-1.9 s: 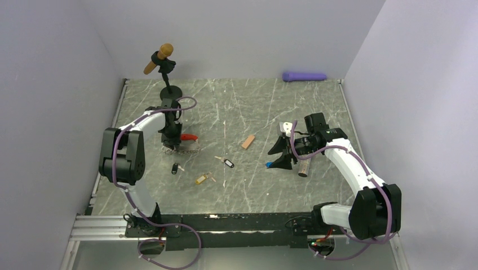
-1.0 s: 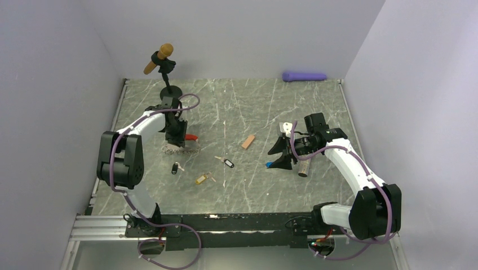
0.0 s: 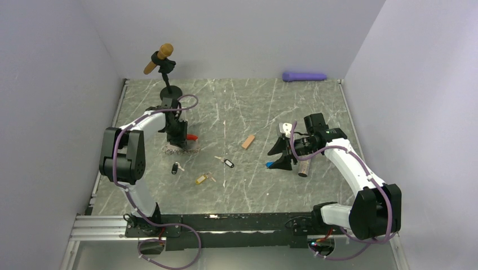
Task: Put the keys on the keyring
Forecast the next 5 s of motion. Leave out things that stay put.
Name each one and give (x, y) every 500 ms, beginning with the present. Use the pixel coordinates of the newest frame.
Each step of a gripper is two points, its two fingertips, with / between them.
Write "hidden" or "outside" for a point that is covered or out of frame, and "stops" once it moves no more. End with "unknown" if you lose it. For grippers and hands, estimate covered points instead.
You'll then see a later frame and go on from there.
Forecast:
metal keyring holder with red handle: (183, 143) (183, 143) (183, 143) (183, 143) (183, 140) (199, 129) (193, 132) (186, 137) (182, 140) (186, 143) (202, 149)
robot's left gripper: (183, 147)/(186, 147) (183, 147)/(185, 147) (184, 148)/(186, 148) (184, 152)/(185, 152) (183, 142)/(183, 142) (191, 122)/(191, 122) (203, 137)/(203, 137) (186, 141)/(186, 141) (210, 135)/(210, 135) (195, 139)/(195, 139) (206, 141)/(206, 141)
robot's right gripper: (269, 167)/(268, 155) (269, 167)/(268, 155) (269, 167)/(267, 155) (269, 167)/(267, 155) (269, 167)/(267, 155) (252, 149)/(246, 134) (220, 138)/(217, 129) (228, 144)/(228, 136) (238, 138)/(238, 129) (242, 137)/(241, 129) (236, 142)/(234, 134)

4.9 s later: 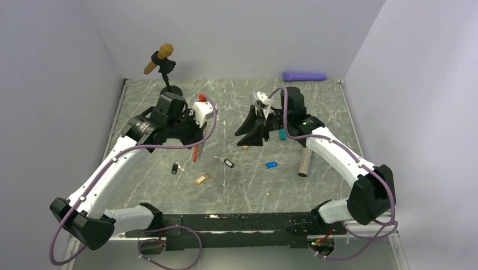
metal keyring holder with red handle: (197, 146) (218, 157) (219, 160) (225, 158) (224, 159) (220, 163) (221, 163) (224, 163) (227, 163) (223, 151) (229, 158)
robot's left gripper: (203, 139)/(203, 139) (214, 143)/(214, 143) (219, 146)/(219, 146) (221, 147)/(221, 147) (222, 148)/(222, 148) (221, 149)/(221, 149) (222, 150)/(222, 150) (222, 151)/(222, 151) (218, 147)/(222, 153) (198, 139)/(208, 149) (200, 146)/(205, 153)
robot's right gripper: (237, 143)/(235, 134) (229, 147)/(226, 139) (227, 146)/(225, 138) (224, 147)/(222, 142) (224, 147)/(223, 144) (222, 150)/(222, 149) (222, 151)/(222, 151) (223, 152)/(222, 151) (222, 152)/(222, 152) (220, 140)/(220, 140) (234, 154)/(234, 154)

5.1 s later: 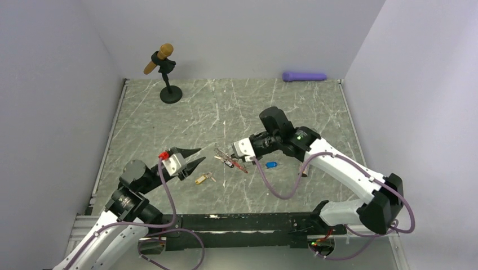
metal keyring holder with red handle: (232, 160) (219, 150) (219, 151) (221, 153) (222, 157) (223, 162) stops
robot's left gripper: (201, 149)/(205, 156) (212, 153)/(214, 158) (215, 153)/(217, 157) (218, 149)/(219, 153) (219, 150)/(220, 154) (219, 151)/(221, 156) stops
robot's right gripper: (232, 156)/(232, 156) (225, 151)/(225, 151) (224, 150)/(224, 150) (224, 151)/(224, 151) (224, 152)/(224, 152) (223, 152)/(223, 152) (223, 152)/(223, 152) (223, 153)/(223, 153) (222, 154)/(221, 152) stops

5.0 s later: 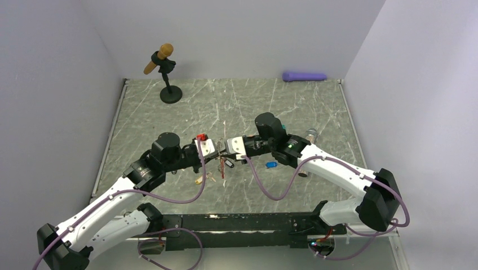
robot's left gripper: (219, 155)/(219, 155) (216, 150)/(219, 159) (207, 150)/(211, 158) (214, 152)/(216, 157) (210, 148)/(212, 152) (215, 150)/(217, 153) (211, 149)/(213, 153) (211, 146)/(214, 150) (215, 149)/(218, 154) (218, 149)/(220, 153) (220, 150)/(221, 153)

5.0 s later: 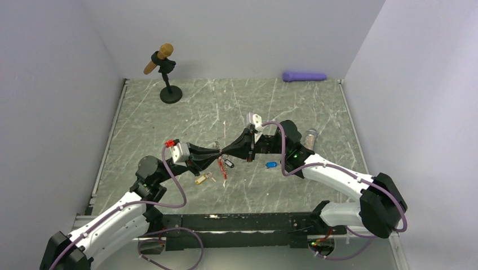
metal keyring holder with red handle: (221, 162) (222, 162) (221, 163) (219, 164) (218, 164) (216, 165) (212, 168) (213, 167) (213, 169) (211, 168) (204, 161)
robot's left gripper: (221, 150)/(221, 153) (221, 152)/(221, 153) (221, 152)/(221, 152) (218, 155)/(218, 155) (216, 155)/(216, 155) (215, 156)/(215, 156) (213, 160)/(213, 160) (212, 158)/(212, 158) (213, 160)/(213, 160) (212, 162)/(212, 162) (193, 150)/(193, 150)
robot's right gripper: (221, 151)/(221, 151) (221, 151)/(221, 151) (221, 152)/(221, 152) (222, 159)/(222, 150) (225, 158)/(225, 151) (221, 151)/(221, 145) (217, 164)/(215, 156) (217, 154)/(217, 149) (215, 158)/(214, 153) (216, 157)/(215, 151) (216, 153)/(216, 148)

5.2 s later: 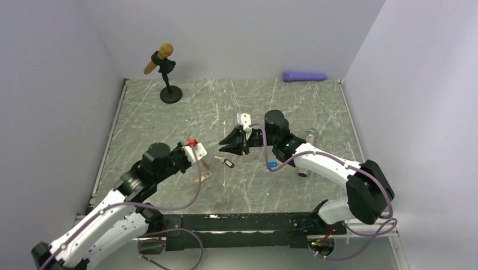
metal keyring holder with red handle: (200, 157) (212, 165) (216, 168) (216, 167) (216, 167) (216, 168) (214, 166) stops
robot's left gripper: (198, 149)/(198, 149) (212, 155)/(212, 155) (215, 158)/(215, 158) (215, 158)/(215, 158) (215, 158)/(215, 158) (215, 158)/(215, 158) (215, 157)/(215, 157) (210, 155)/(212, 158) (209, 152)/(210, 155) (212, 152)/(213, 155) (206, 150)/(209, 155)
robot's right gripper: (219, 149)/(219, 144) (221, 146)/(221, 141) (219, 154)/(218, 150) (217, 160)/(216, 157) (217, 161)/(216, 158) (216, 160)/(215, 158) (215, 159)/(215, 159) stops

